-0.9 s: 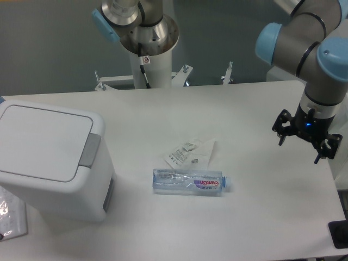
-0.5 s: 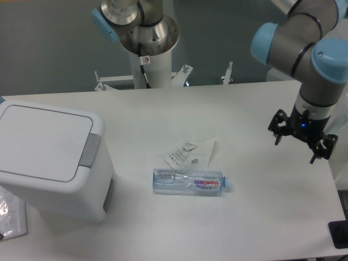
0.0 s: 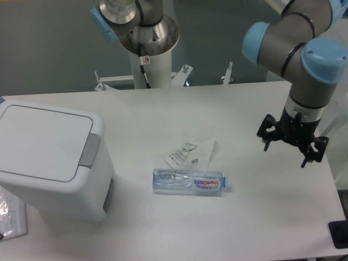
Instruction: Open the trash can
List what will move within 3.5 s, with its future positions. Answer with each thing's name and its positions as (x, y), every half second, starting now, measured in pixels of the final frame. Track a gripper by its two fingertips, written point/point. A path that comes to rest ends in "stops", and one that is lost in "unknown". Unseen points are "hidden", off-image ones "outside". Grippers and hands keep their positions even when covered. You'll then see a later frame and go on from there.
gripper: (303, 162)/(269, 147) (285, 174)/(249, 163) (256, 185)/(218, 179) (212, 185)/(173, 175) (169, 167)/(129, 157) (136, 160)/(95, 148) (138, 163)/(99, 152) (141, 163)/(102, 153)

